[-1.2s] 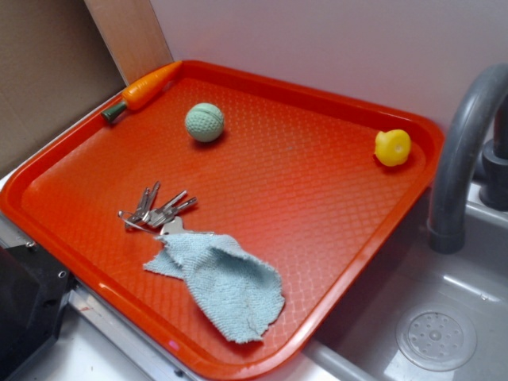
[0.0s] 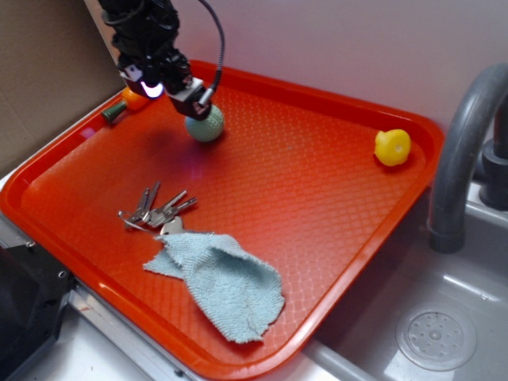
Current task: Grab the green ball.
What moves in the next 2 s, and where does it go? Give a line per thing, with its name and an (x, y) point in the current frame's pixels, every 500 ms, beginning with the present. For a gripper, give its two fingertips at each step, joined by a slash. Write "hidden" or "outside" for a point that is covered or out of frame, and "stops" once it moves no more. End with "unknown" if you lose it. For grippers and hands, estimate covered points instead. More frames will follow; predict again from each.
green dimpled ball: (205, 122) (205, 122) (219, 133) (233, 125) (183, 122)
black robot gripper: (141, 90)/(199, 116) (149, 96)/(209, 123) (190, 129)/(245, 160) (212, 121)/(261, 148) (162, 118)/(206, 144)

